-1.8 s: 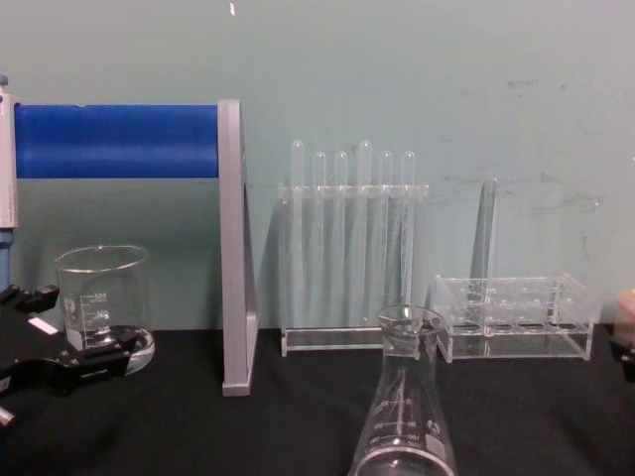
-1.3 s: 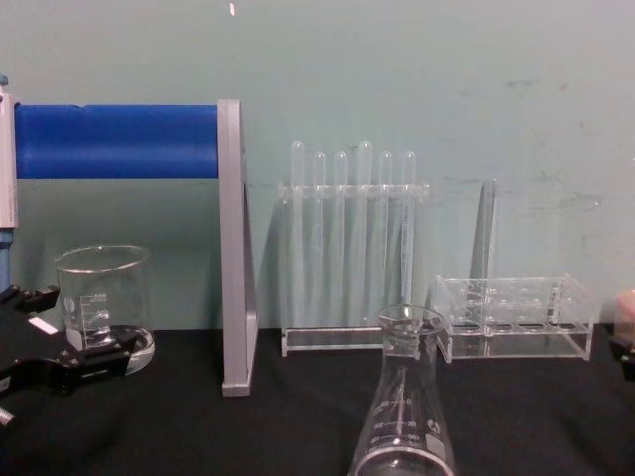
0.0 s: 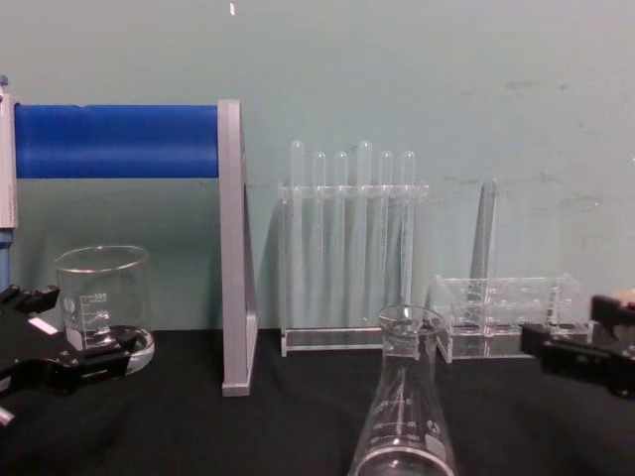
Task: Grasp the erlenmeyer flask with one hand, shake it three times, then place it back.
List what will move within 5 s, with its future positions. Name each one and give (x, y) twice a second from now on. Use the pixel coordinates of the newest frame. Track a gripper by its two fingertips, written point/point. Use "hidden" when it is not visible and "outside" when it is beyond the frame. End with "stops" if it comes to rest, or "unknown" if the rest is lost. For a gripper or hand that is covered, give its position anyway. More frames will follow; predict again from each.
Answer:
glass erlenmeyer flask: (406, 424) (406, 424) (406, 424) (406, 424) (406, 424) (406, 424) (406, 424) (407, 424) (409, 421) (422, 363) (438, 291)
robot's right gripper: (528, 331)/(597, 302) (466, 363)/(530, 328) (425, 379)/(488, 338) (389, 366)/(453, 324) (369, 359)/(433, 319) (357, 360)/(421, 321) (356, 361)/(420, 322) (366, 352)/(409, 327) (374, 348)/(403, 330) (385, 282)/(416, 267) (405, 200)/(438, 188)

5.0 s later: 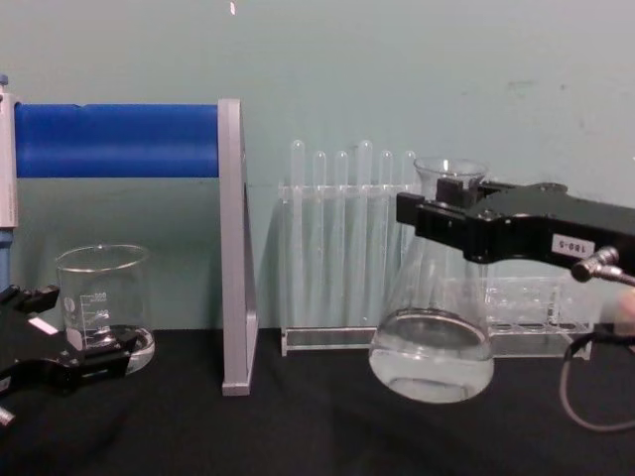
glass erlenmeyer flask: (438, 291) (440, 288) (441, 286) (424, 294) (349, 329) (332, 336) (333, 335) (435, 297) (536, 259) (512, 268) (389, 311)
robot's right gripper: (405, 200)/(438, 188) (410, 196)/(443, 184) (409, 195)/(442, 184) (397, 199)/(431, 188) (311, 225)/(346, 209) (237, 252)/(276, 231) (286, 232)/(322, 215) (421, 196)/(453, 184) (504, 181)/(537, 171) (485, 187)/(517, 177) (352, 217)/(386, 203)

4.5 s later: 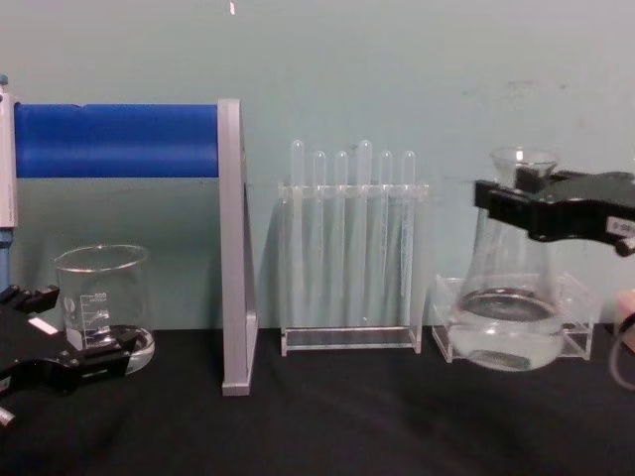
glass erlenmeyer flask: (512, 268) (389, 311) (324, 348) (346, 332) (441, 282) (523, 258) (502, 261) (449, 275) (369, 311) (289, 347) (338, 315)
robot's right gripper: (485, 187)/(517, 177) (352, 217)/(386, 203) (256, 253)/(293, 233) (293, 235)/(329, 217) (406, 194)/(439, 182) (501, 176)/(535, 167) (517, 179)/(551, 170) (407, 186)/(440, 175) (290, 212)/(326, 196) (237, 239)/(275, 217) (283, 222)/(318, 204)

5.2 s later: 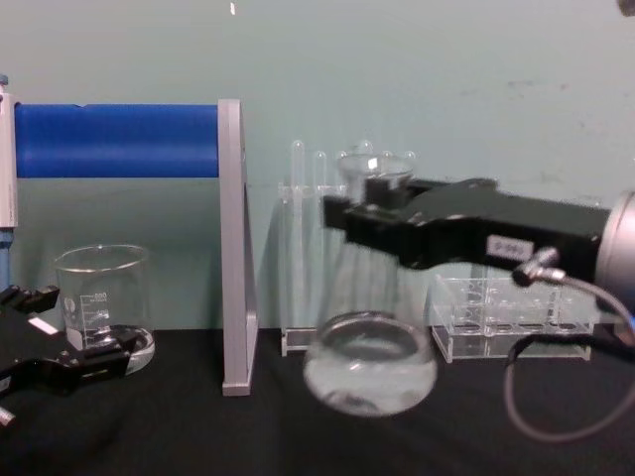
glass erlenmeyer flask: (372, 296) (485, 253) (521, 248) (519, 248) (460, 257) (443, 264) (431, 300) (410, 344) (389, 387) (380, 409) (378, 417)
robot's right gripper: (328, 204)/(361, 189) (454, 172)/(486, 161) (516, 164)/(550, 154) (499, 168)/(532, 158) (430, 172)/(462, 161) (411, 177)/(444, 166) (398, 213)/(430, 202) (373, 259)/(405, 246) (350, 308)/(381, 291) (340, 330)/(371, 312) (337, 342)/(367, 323)

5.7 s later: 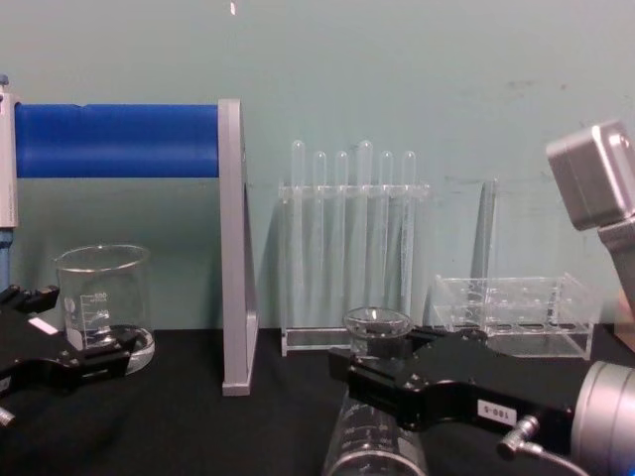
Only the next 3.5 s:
robot's right gripper: (337, 353)/(367, 334) (333, 355)/(370, 332) (319, 365)/(385, 323) (333, 374)/(398, 328) (420, 396)/(477, 344) (503, 311)/(570, 275) (528, 285)/(602, 241) (515, 309)/(587, 259)

